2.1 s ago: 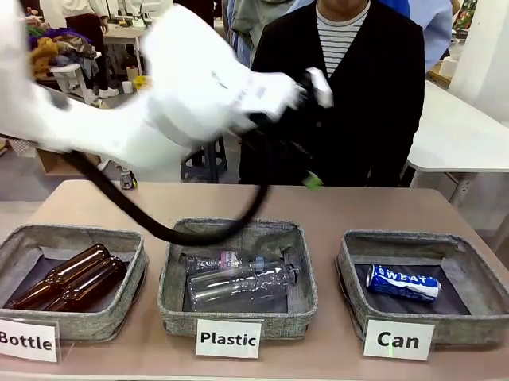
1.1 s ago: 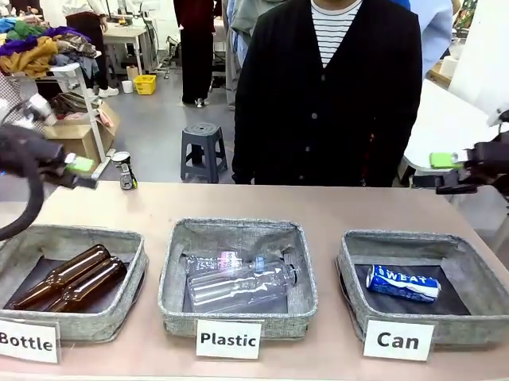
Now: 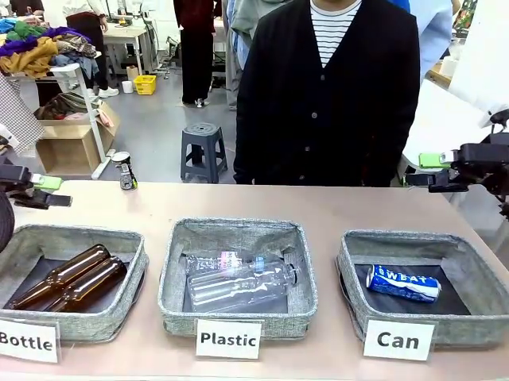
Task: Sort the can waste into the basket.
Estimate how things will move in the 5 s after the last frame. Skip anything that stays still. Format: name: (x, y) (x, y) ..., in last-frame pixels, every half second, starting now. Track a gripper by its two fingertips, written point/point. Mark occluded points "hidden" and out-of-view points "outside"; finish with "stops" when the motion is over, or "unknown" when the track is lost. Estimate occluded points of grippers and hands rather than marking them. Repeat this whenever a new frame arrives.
crushed black and silver can: (125, 171) (125, 171) (125, 171) (125, 171) (125, 171) (125, 171) (126, 170) (127, 169) (129, 168) (118, 158) (77, 146)
robot's left gripper: (58, 186)/(69, 200) (70, 162)/(75, 165) (76, 164)/(73, 146) (78, 167)/(76, 149) (96, 172)/(94, 154) (118, 176)/(116, 159) (124, 177)/(123, 161) (137, 173)/(138, 162) (139, 170)/(140, 163) (140, 164)/(142, 159) (86, 151)/(92, 144)

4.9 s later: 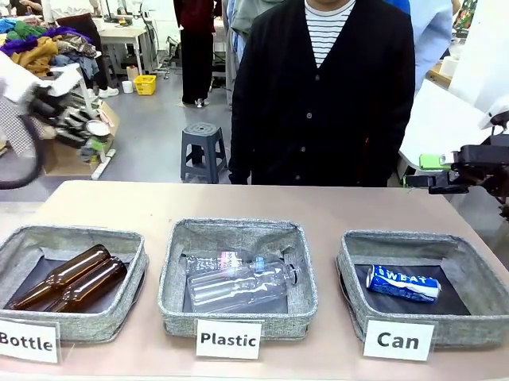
crushed black and silver can: (94, 141) (38, 183) (32, 215) (100, 199) (263, 200) (421, 230) (455, 239) (455, 261) (455, 284) (422, 293) (404, 308)
robot's left gripper: (103, 149)/(108, 143) (36, 209)/(47, 198) (39, 225)/(49, 214) (88, 209)/(97, 198) (280, 217)/(291, 203) (448, 252)/(447, 238) (474, 248)/(471, 235) (474, 252)/(469, 230) (474, 260)/(469, 231) (465, 249)/(458, 211) (369, 195)/(362, 165)
robot's right gripper: (403, 182)/(418, 161) (403, 182)/(418, 161) (403, 182)/(418, 161) (425, 173)/(442, 152) outside outside outside outside outside outside outside

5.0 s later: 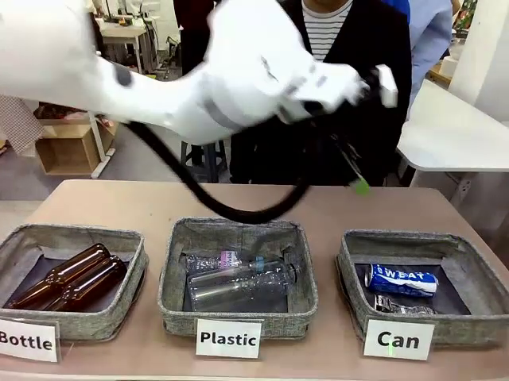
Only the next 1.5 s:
robot's left gripper: (369, 195)/(362, 165) (254, 151)/(249, 136) (147, 178)/(157, 170) (108, 188)/(123, 182)
robot's right gripper: outside (427, 165)/(431, 151) (359, 163)/(363, 145) (352, 172)/(355, 153)

